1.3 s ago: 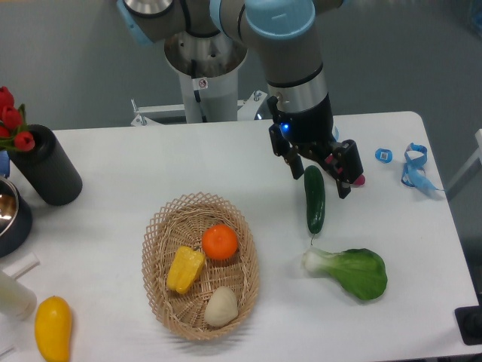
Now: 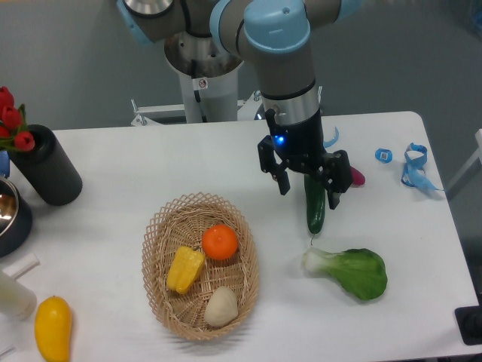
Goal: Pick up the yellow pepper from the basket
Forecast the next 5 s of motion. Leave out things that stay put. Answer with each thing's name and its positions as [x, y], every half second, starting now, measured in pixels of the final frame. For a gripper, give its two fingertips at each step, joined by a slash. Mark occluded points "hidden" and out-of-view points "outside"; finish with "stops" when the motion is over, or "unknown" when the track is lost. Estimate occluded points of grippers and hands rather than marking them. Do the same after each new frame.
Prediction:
yellow bell pepper: [185, 269] [185, 269] [185, 269] [185, 269] [185, 269] [185, 269] [185, 269] [184, 270] [183, 272] [192, 277] [211, 284]
gripper: [333, 205]/[288, 192] [322, 212]/[273, 203] [300, 231]/[250, 226] [252, 244]/[206, 236] [215, 257]/[174, 242] [208, 266]/[171, 249] [204, 269]/[168, 251] [203, 271]/[167, 253] [192, 270]/[178, 263] [198, 273]/[186, 268] [238, 282]/[221, 276]

